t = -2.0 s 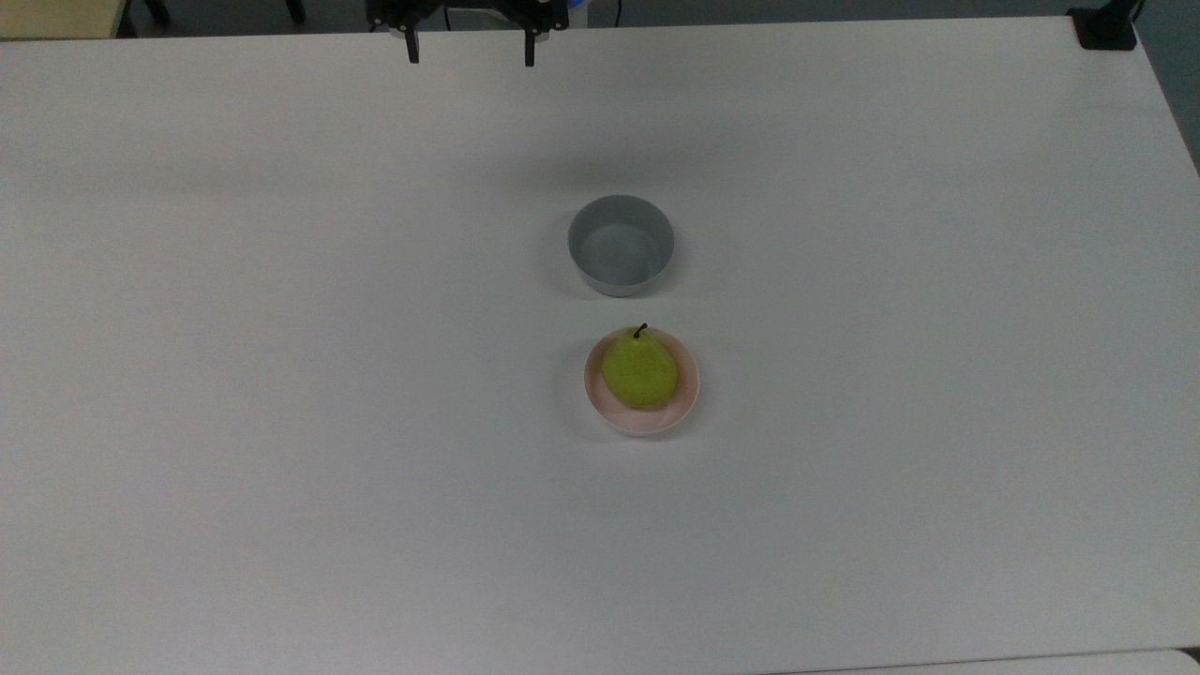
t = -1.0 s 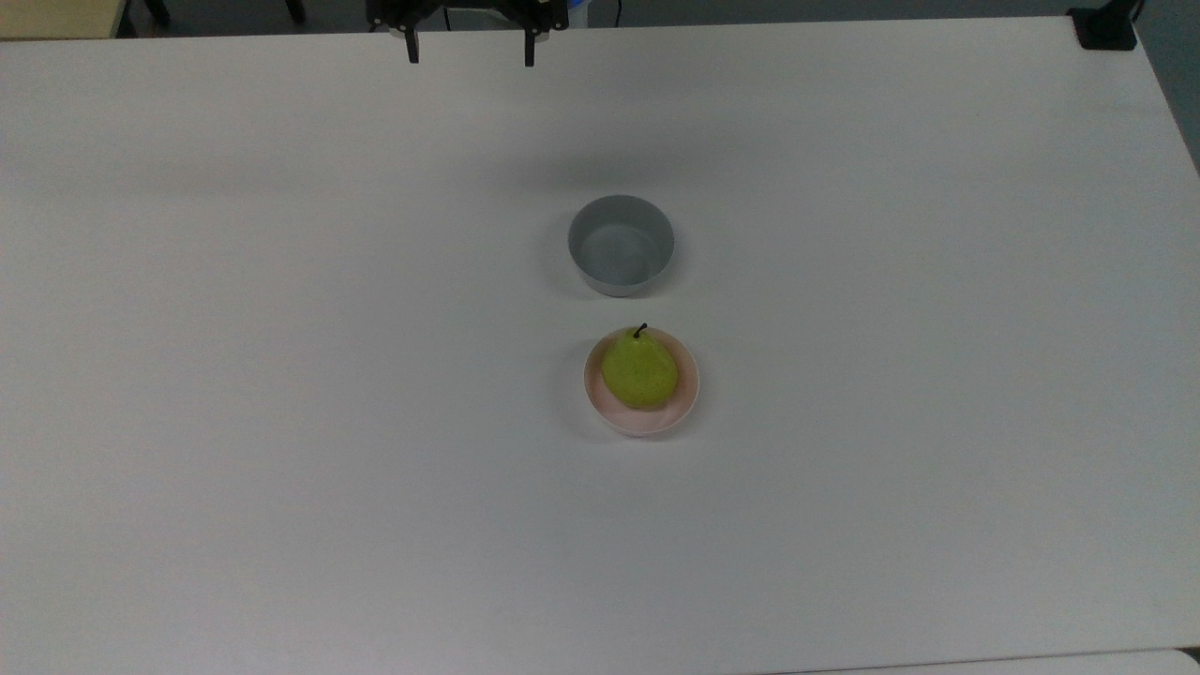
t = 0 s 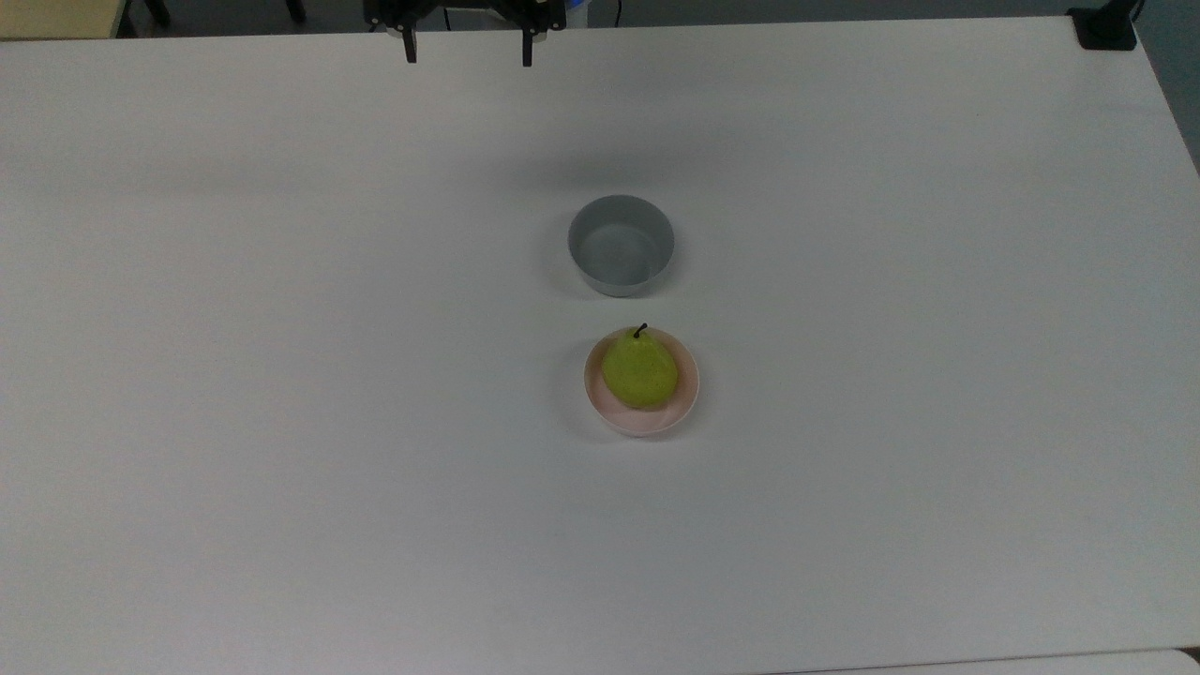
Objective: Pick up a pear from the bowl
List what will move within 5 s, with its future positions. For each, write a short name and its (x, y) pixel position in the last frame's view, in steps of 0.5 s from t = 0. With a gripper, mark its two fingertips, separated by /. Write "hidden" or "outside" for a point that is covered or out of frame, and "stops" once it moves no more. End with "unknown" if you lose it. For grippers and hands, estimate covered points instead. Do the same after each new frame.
gripper: (419, 57)/(523, 61) (419, 59)/(523, 63) (439, 126)/(542, 126) (514, 234)/(609, 225) (559, 303)/(648, 294) (569, 328)/(657, 320) (594, 342)/(680, 334) (595, 364)/(677, 355) (596, 370)/(670, 362) (602, 376)/(673, 367) (609, 378)/(671, 370)

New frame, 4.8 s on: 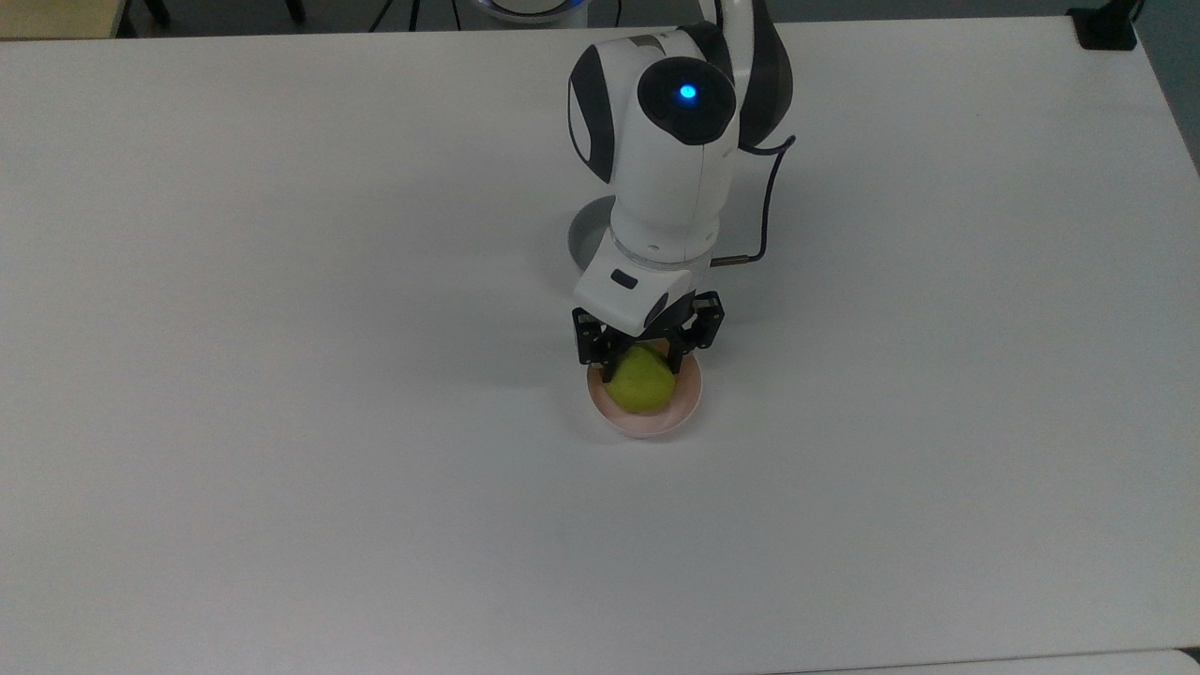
green pear: (639, 375) (639, 375) (639, 365) (618, 322) (477, 313) (366, 348) (371, 401) stops
gripper: (609, 377)/(671, 369) (609, 378)/(670, 370) (608, 372)/(671, 364) (591, 324)/(659, 319) (463, 309)/(535, 306) (329, 346)/(401, 345) (335, 401)/(402, 399) (327, 406)/(406, 402) (293, 358)/(391, 358) (395, 194)/(499, 197) (404, 77)/(509, 86)

